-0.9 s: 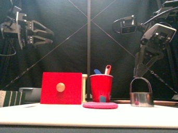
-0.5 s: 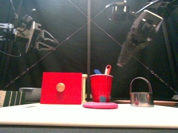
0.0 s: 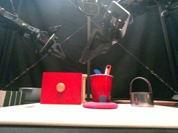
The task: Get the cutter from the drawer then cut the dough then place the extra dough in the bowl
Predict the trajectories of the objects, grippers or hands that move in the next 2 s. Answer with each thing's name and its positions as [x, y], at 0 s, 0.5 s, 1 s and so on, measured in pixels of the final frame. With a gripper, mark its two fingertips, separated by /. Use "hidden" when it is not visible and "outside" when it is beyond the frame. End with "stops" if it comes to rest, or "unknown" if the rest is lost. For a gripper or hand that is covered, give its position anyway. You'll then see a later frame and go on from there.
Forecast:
robot's left gripper: [61, 57]/[66, 53] [67, 68]/[69, 68] [72, 82]/[73, 83] [77, 84]/[77, 84] [79, 85]/[79, 85]
robot's right gripper: [91, 53]/[91, 56] [66, 62]/[66, 62] [54, 78]/[54, 78] [54, 84]/[55, 84] [57, 84]/[58, 84]

